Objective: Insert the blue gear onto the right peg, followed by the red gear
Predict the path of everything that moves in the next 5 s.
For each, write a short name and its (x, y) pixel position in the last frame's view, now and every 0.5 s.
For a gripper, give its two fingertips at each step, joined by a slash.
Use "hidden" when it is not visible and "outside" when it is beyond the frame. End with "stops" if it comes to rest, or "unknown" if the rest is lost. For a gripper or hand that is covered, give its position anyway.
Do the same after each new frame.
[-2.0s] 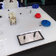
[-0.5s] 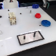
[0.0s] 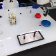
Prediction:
large blue gear: (46, 23) (46, 23) (46, 23) (46, 23) (46, 23) (47, 22) (49, 21) (49, 20) (46, 21) (42, 24) (39, 28)
robot gripper: (46, 16)/(55, 14) (44, 22)/(55, 20) (43, 22)/(54, 20) (42, 23)/(52, 21) (41, 23)/(51, 22) (42, 22)/(51, 20) (43, 21)/(52, 19) (43, 20)/(52, 18) (40, 21)/(50, 19) (36, 24)/(47, 22) (32, 28)/(43, 26)

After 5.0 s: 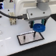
large blue gear: (39, 28) (37, 31) (37, 32) (37, 32) (36, 32) (36, 32) (35, 32) (36, 30) (35, 32) (35, 34) (35, 34)
robot gripper: (32, 28)/(43, 26) (31, 31)/(42, 29) (30, 32)/(41, 30) (30, 32)/(41, 30) (30, 32)/(41, 30) (29, 31)/(40, 29) (29, 32)/(40, 30) (29, 30)/(40, 28) (29, 32)/(40, 30) (28, 34)/(39, 32) (28, 34)/(40, 32)

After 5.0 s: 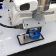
large blue gear: (35, 34) (34, 36) stops
red gear: hidden hidden hidden (38, 16) (38, 16) (38, 16) (38, 16) (38, 16) (39, 16) (42, 12) (44, 9)
robot gripper: (28, 34)/(39, 32) (27, 32)/(44, 29) (28, 27)/(44, 24) (26, 20)/(40, 18) (30, 17)/(42, 15) (34, 15)/(46, 13) (34, 17)/(45, 15) (34, 18)/(44, 16) (36, 17)/(43, 16) (39, 14)/(45, 13) (40, 11)/(47, 10)

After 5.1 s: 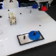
red gear: (44, 8) (47, 8) (49, 9) (51, 12) (51, 17) (48, 22) (43, 25) (40, 28) (37, 31) (35, 33) (35, 34)
robot gripper: (41, 10)/(47, 9) (43, 10)/(50, 8) (45, 11)/(53, 10) (47, 15)/(55, 13) (46, 20)/(55, 19) (43, 25)/(52, 23) (39, 29)/(48, 27) (35, 31)/(44, 29) (33, 33)/(42, 32) (31, 36)/(39, 34) (31, 36)/(39, 35)

